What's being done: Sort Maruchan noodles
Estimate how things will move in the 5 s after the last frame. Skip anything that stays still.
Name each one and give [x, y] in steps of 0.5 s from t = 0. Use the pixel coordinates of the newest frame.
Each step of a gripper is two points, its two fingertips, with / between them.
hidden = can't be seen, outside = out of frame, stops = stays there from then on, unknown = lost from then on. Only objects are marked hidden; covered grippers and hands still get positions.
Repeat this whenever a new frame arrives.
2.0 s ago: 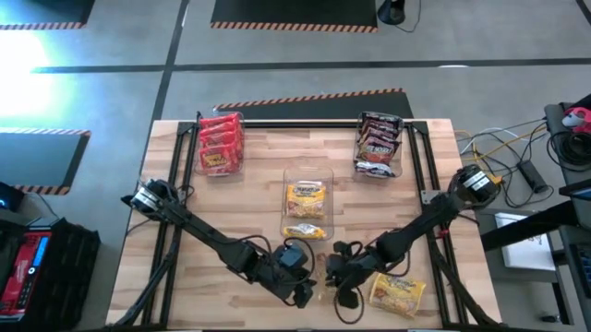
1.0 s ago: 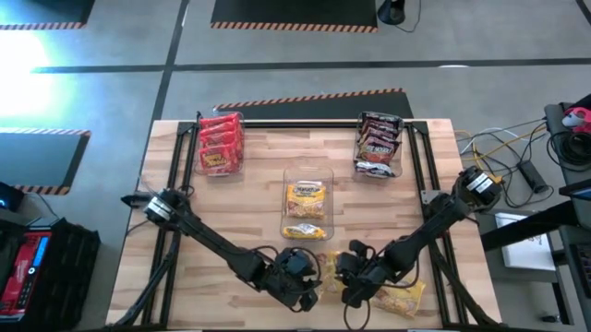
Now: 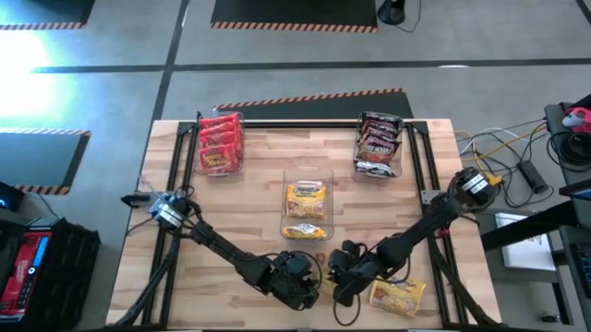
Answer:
yellow Maruchan noodle packet: [335, 274] [330, 274] [325, 272] [312, 268] [311, 268] [311, 266] [312, 261] [314, 257] [319, 257] [323, 257] [337, 257]
robot's left gripper: [312, 273]/[317, 280] [310, 273]/[316, 280] [306, 272]/[312, 279] [304, 272]/[309, 279] [304, 272]/[310, 278] [310, 266]/[316, 272] [314, 259]/[320, 266] [318, 256]/[324, 262] [320, 256]/[326, 262] [321, 261]/[327, 267] [320, 263]/[326, 269]
robot's right gripper: [327, 278]/[328, 275] [346, 273]/[348, 269] [344, 286]/[350, 278] [334, 284]/[339, 277] [320, 266]/[327, 262] [319, 271]/[327, 266] [318, 266]/[327, 260] [321, 261]/[330, 254] [326, 259]/[332, 253] [329, 261]/[333, 257] [341, 259]/[344, 254]

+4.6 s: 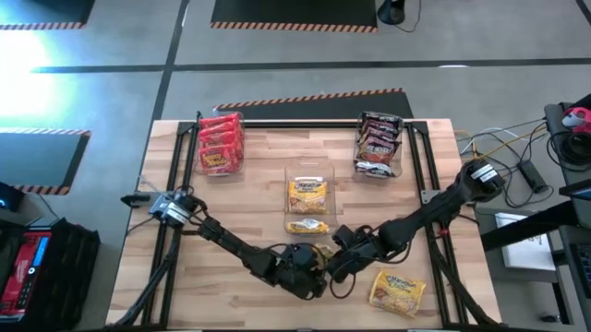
yellow Maruchan noodle packet: [324, 257] [340, 256] [340, 257] [340, 257] [339, 257] [341, 259] [344, 260] [344, 253] [334, 215] [313, 208] [309, 216]
robot's left gripper: [321, 262]/[327, 268] [319, 263]/[326, 269] [317, 264]/[324, 269] [317, 264]/[324, 270] [317, 264]/[324, 270] [317, 264]/[324, 270] [316, 264]/[323, 270] [313, 263]/[320, 269] [306, 256]/[313, 261] [300, 250]/[307, 256] [297, 252]/[305, 257]
robot's right gripper: [330, 262]/[334, 258] [342, 259]/[345, 254] [348, 259]/[351, 254] [345, 268]/[350, 258] [336, 268]/[342, 256] [337, 266]/[341, 255] [339, 265]/[341, 260] [347, 265]/[349, 260] [337, 222]/[339, 216] [318, 205]/[320, 200] [313, 212]/[314, 206]

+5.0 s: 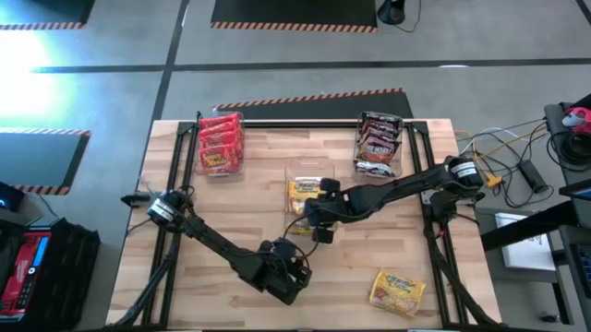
yellow Maruchan noodle packet: [309, 216] [308, 220] [307, 224] [306, 226] [306, 226] [306, 226] [306, 226] [306, 226] [300, 222] [295, 219] [295, 219]
yellow Maruchan noodle packet: [397, 294] [397, 294] [397, 294] [397, 294] [397, 294] [397, 294] [396, 292] [363, 281] [338, 268] [331, 263] [331, 263]
yellow Maruchan noodle packet: [307, 228] [307, 232] [307, 236] [307, 239] [307, 239] [307, 239] [307, 239] [307, 239] [299, 234] [294, 231] [294, 231]
robot's left gripper: [297, 252]/[305, 257] [297, 253]/[304, 257] [297, 253]/[304, 258] [297, 253]/[305, 258] [301, 254]/[308, 259] [303, 255]/[310, 260] [317, 264]/[324, 272] [315, 267]/[322, 274] [314, 270]/[321, 276] stops
robot's right gripper: [313, 212]/[314, 206] [307, 219]/[309, 210] [306, 232]/[307, 221] [316, 235]/[318, 223] [349, 275]/[351, 262] [395, 305]/[400, 293] [402, 302]/[407, 290] [372, 292]/[377, 281] [337, 263]/[342, 253] [327, 266]/[331, 255] [346, 270]/[343, 258]

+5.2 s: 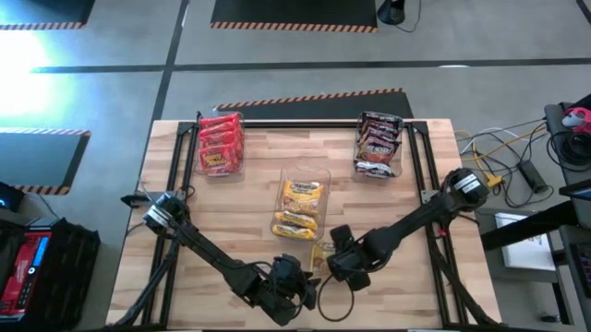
robot's left gripper: [314, 274]/[321, 279] [314, 273]/[321, 277] [315, 272]/[322, 275] [316, 274]/[322, 276] [318, 264]/[325, 266] [310, 262]/[317, 264] [307, 266]/[315, 268] [306, 267]/[313, 268] stops
robot's right gripper: [341, 266]/[337, 254] [336, 266]/[338, 254] [331, 270]/[334, 258] [346, 270]/[349, 258] [353, 273]/[355, 261] [367, 263]/[370, 251] [343, 267]/[346, 260] [341, 263]/[346, 258] [332, 261]/[337, 256] [327, 263]/[331, 258] [325, 263]/[329, 258]

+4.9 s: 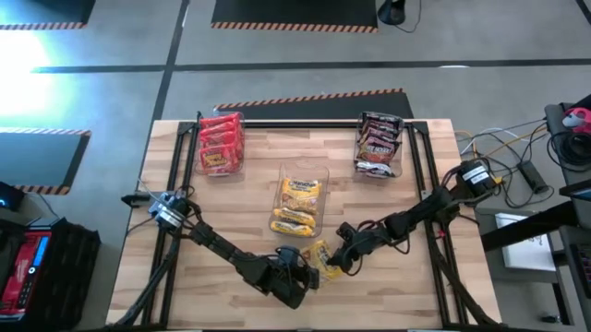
yellow Maruchan noodle packet: [321, 261] [319, 262] [321, 262] [323, 263] [325, 262] [322, 265] [321, 266] [325, 261] [331, 256] [325, 231] [312, 192]
robot's left gripper: [302, 270]/[310, 271] [304, 270]/[311, 271] [306, 266]/[314, 269] [307, 268]/[315, 270] [309, 267]/[316, 269] [313, 267]/[320, 270] [315, 265]/[322, 269] [321, 265]/[327, 269] [325, 261]/[333, 267] [317, 234]/[326, 240] [307, 199]/[316, 204]
robot's right gripper: [326, 263]/[330, 258] [325, 262]/[328, 259] [327, 263]/[329, 260] [328, 266]/[331, 262] [329, 264]/[333, 259] [325, 264]/[327, 260] [324, 266]/[326, 263] [329, 267]/[331, 264] [335, 263]/[336, 258] [330, 239]/[332, 233] [320, 203]/[323, 197]

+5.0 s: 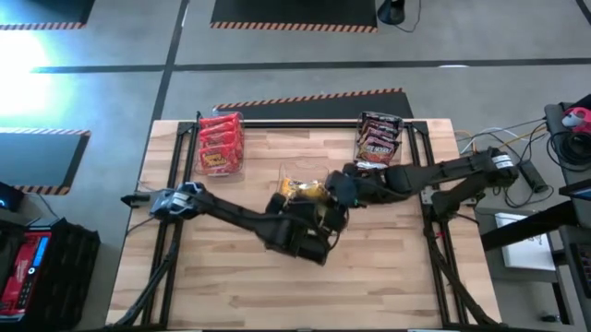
yellow Maruchan noodle packet: [312, 192] [309, 192] [306, 192] [303, 192] [302, 193] [300, 194] [301, 196] stops
yellow Maruchan noodle packet: [300, 196] [299, 199] [299, 202] [298, 205] [297, 206] [297, 208] stops
robot's left gripper: [307, 199]/[316, 204] [299, 188]/[307, 194] [264, 187]/[273, 191] [260, 185]/[269, 188] [260, 181]/[268, 183] [258, 175]/[267, 176] [252, 171]/[261, 173] [242, 164]/[251, 167] [230, 165]/[238, 168] [257, 190]/[257, 200] [252, 182]/[252, 191]
robot's right gripper: [320, 203]/[323, 197] [312, 183]/[315, 178] [309, 194]/[311, 190] [302, 204]/[304, 199] [300, 206]/[302, 201] [299, 207]/[301, 199] [300, 215]/[302, 207] [302, 212]/[303, 203] [319, 196]/[320, 187] [346, 191]/[347, 183] [362, 195]/[362, 187]

